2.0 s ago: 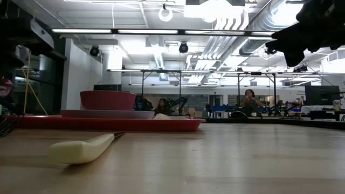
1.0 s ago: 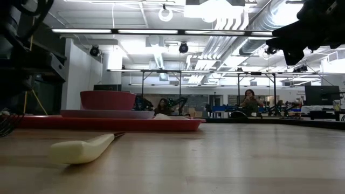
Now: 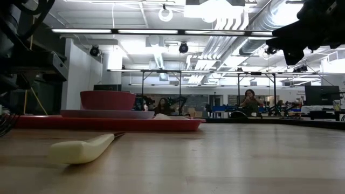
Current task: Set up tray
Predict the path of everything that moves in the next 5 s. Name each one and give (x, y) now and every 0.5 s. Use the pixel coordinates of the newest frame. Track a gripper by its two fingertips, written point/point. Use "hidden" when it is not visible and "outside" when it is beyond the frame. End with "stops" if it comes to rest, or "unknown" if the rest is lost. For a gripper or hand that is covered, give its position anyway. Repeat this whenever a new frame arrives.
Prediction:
fork with pale blue handle: (3, 127) (6, 122) (15, 87) (53, 43) (118, 41) (157, 44) (180, 60) (185, 76) (178, 95) (175, 105) (170, 111)
robot's left gripper: outside outside (22, 88)/(22, 88) (83, 48)/(83, 48) (129, 41)/(129, 41) (163, 43)/(163, 43) (184, 53)/(184, 53) (184, 67)/(184, 67) (178, 91)/(178, 91) (176, 96)/(176, 96) (175, 104)/(175, 104)

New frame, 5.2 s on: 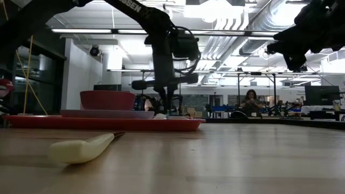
fork with pale blue handle: (168, 114) (173, 115) (174, 116) (175, 117) (175, 117) (174, 118) (175, 119) stops
robot's left gripper: (171, 109)/(171, 108) (174, 110)/(174, 110) (175, 113)/(178, 113) (176, 113)/(179, 112) (176, 112)/(178, 112) (176, 111)/(178, 111) (173, 112)/(175, 112) (171, 113)/(177, 111) (169, 113)/(179, 111) (179, 94)/(187, 91) (154, 69)/(163, 69)

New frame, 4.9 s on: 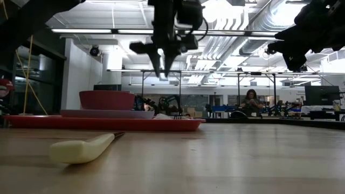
robot's left gripper: (159, 74)/(167, 73) (154, 49)/(164, 47) (144, 30)/(157, 28) (74, 44)/(92, 47) outside outside outside outside outside outside outside

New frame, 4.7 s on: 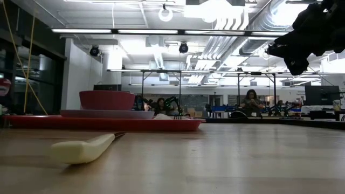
robot's right gripper: (275, 42)/(271, 50) (275, 42)/(271, 50) (275, 42)/(271, 50) (277, 51)/(273, 58) stops

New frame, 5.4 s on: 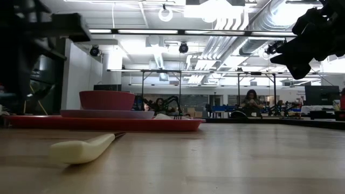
spoon with pale handle: (19, 97) (78, 83) (136, 70) (169, 71) (171, 87) (169, 99) (165, 109) (163, 116) stops
robot's left gripper: (26, 94)/(26, 94) (103, 71)/(103, 71) (149, 61)/(149, 61) (175, 69)/(175, 69) (169, 82)/(169, 82) (171, 103)/(171, 103) (170, 110)/(170, 110) (168, 113)/(168, 113) (166, 113)/(167, 113) (167, 113)/(169, 113) (165, 113)/(171, 112)

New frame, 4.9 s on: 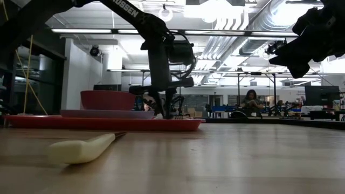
robot's left gripper: (166, 113)/(170, 113) (164, 114)/(172, 112) (169, 95)/(176, 93) (159, 71)/(166, 70) (151, 48)/(159, 47) (147, 12)/(155, 9) outside (113, 10)/(119, 7) (91, 23)/(96, 18) (66, 24)/(68, 17) (45, 30)/(44, 21)
robot's right gripper: (275, 53)/(271, 60) (275, 53)/(271, 59) (275, 53)/(272, 59) (275, 53)/(272, 60) (274, 52)/(272, 60) (273, 30)/(268, 40) (266, 16)/(260, 28) (260, 9)/(255, 22) outside/(238, 6) outside outside

